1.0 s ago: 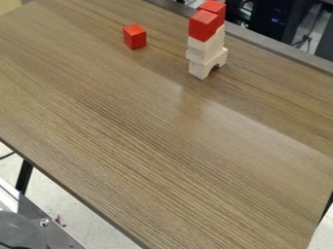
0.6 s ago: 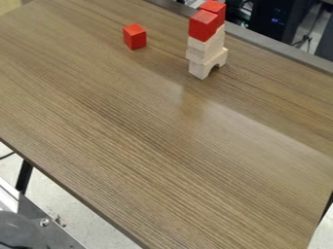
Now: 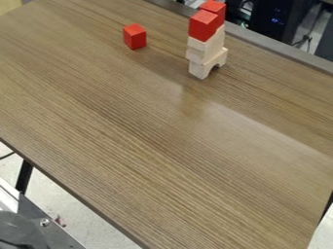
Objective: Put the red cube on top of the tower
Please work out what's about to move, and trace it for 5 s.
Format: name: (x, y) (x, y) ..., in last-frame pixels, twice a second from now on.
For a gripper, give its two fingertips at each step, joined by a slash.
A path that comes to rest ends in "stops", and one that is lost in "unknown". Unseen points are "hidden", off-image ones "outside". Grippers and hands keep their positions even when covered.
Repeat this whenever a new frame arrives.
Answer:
red cube: (135, 36) (135, 36) (135, 36) (135, 36) (134, 36) (135, 33) hidden hidden (178, 8) (182, 11) (184, 5)
black robot gripper: outside outside (118, 31)/(152, 34) (117, 41)/(150, 42) (119, 46)/(146, 46) (123, 44)/(146, 44) outside outside (164, 15)/(186, 20) (168, 17)/(190, 23) (171, 9)/(193, 15)

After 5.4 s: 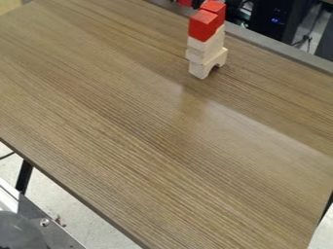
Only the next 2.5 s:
red cube: (186, 0) (196, 1) (203, 5) (207, 4) stops
black robot gripper: (173, 2)/(195, 8) (183, 3)/(205, 10) (188, 7)/(211, 15) (193, 5)/(215, 14) stops

